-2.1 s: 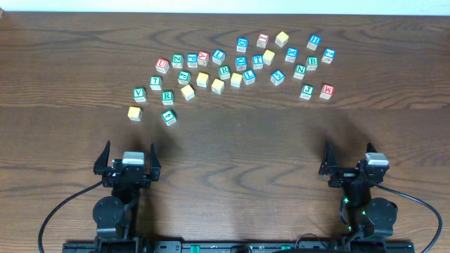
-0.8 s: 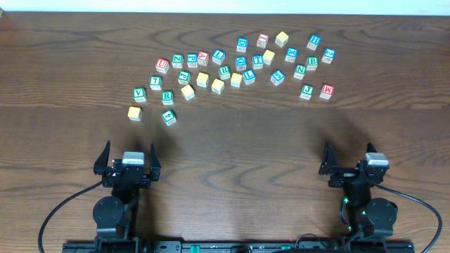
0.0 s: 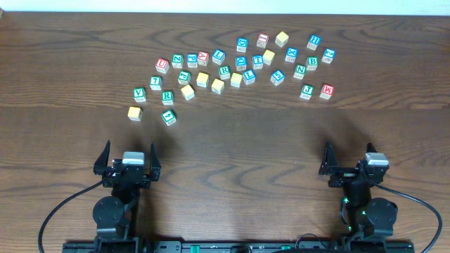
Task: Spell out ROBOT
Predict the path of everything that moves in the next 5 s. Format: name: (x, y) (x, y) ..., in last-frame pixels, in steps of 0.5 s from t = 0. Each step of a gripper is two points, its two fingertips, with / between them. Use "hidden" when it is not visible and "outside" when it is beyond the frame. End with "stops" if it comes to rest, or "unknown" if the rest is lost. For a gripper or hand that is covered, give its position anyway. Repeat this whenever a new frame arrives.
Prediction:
robot's left gripper: (111, 144)/(150, 146) (111, 144)/(150, 146) (110, 144)/(150, 146) (108, 143)/(148, 144) (103, 136)/(145, 137) (102, 100)/(146, 105) (118, 68)/(158, 72) (137, 68)/(175, 70) (143, 72)/(180, 67) stops
robot's right gripper: (329, 142)/(367, 144) (329, 142)/(367, 144) (329, 142)/(367, 144) (329, 142)/(367, 144) (329, 142)/(367, 144) (330, 142)/(367, 144) (329, 142)/(366, 144) (329, 142)/(367, 144) (329, 141)/(366, 142) (328, 120)/(366, 119) (326, 60)/(363, 63)

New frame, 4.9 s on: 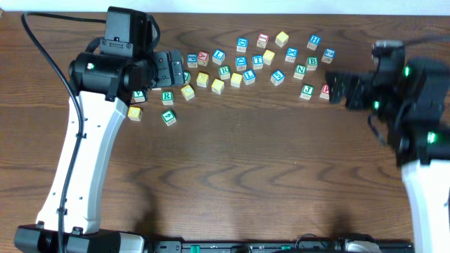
robot's left gripper: (139, 73)/(178, 67) (168, 57)/(205, 54) (201, 52)/(229, 48) (205, 58)/(225, 52) (213, 61)/(232, 57) (214, 65)/(231, 61) (215, 70)/(229, 66) (217, 70)/(229, 67) (222, 71)/(233, 68) (221, 73)/(232, 71) (220, 71)/(227, 69)
robot's right gripper: (328, 71)/(366, 72) (316, 59)/(350, 65) (318, 57)/(352, 63) (319, 59)/(352, 65) (319, 62)/(352, 68) stops

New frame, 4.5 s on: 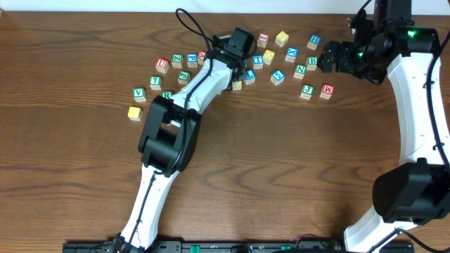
robot's left gripper: (221, 73)/(232, 71) (220, 71)/(227, 69) (216, 64)/(224, 63) (208, 87)/(217, 86) (211, 107)/(219, 106) (212, 112)/(221, 111) stops

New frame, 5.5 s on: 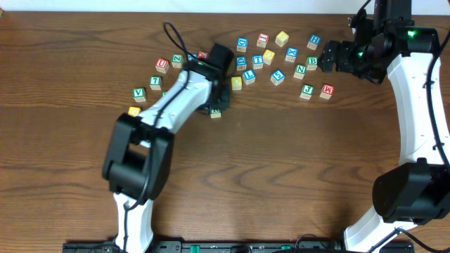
robot's left gripper: (206, 102)/(218, 102) (172, 68)/(185, 65) (168, 70)/(181, 67) (168, 72)/(181, 69) (162, 71)/(175, 68) (164, 73)/(177, 70) (196, 60)/(209, 58) (228, 78)/(244, 76) (229, 83)/(244, 81) stops
robot's right gripper: (320, 62)/(354, 67) (318, 60)/(352, 65) (331, 31)/(365, 36) (322, 36)/(354, 43) (321, 41)/(355, 48) (321, 44)/(355, 51) (315, 45)/(349, 52) (316, 52)/(352, 58) (317, 54)/(354, 60) stops

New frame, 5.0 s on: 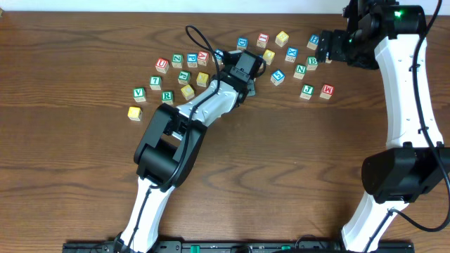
robot's left gripper: (230, 84)/(242, 82) (230, 83)/(239, 81) (224, 91)/(234, 90) (226, 106)/(237, 106) (227, 104)/(237, 103) (226, 105)/(236, 104) (224, 109)/(234, 107) (223, 111)/(233, 109) (225, 114)/(235, 111) (223, 116)/(236, 113) (215, 80)/(234, 78)

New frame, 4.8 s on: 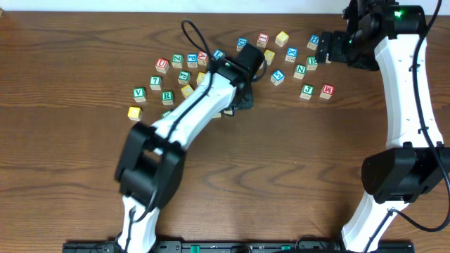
green B block: (311, 63) (311, 63) (311, 63) (311, 63) (311, 63) (311, 63) hidden hidden hidden (264, 79) (252, 92)
robot's left gripper: (224, 101)/(240, 99) (180, 65)/(199, 61) (145, 66)/(165, 61) stops
robot's right gripper: (318, 56)/(354, 62) (318, 51)/(354, 57) (313, 45)/(347, 51) (313, 49)/(333, 53) (309, 55)/(326, 58) (309, 59)/(321, 60) (306, 61)/(315, 62) (308, 63)/(313, 63) (317, 50)/(322, 51) (278, 70)/(284, 70) (243, 95)/(249, 94)

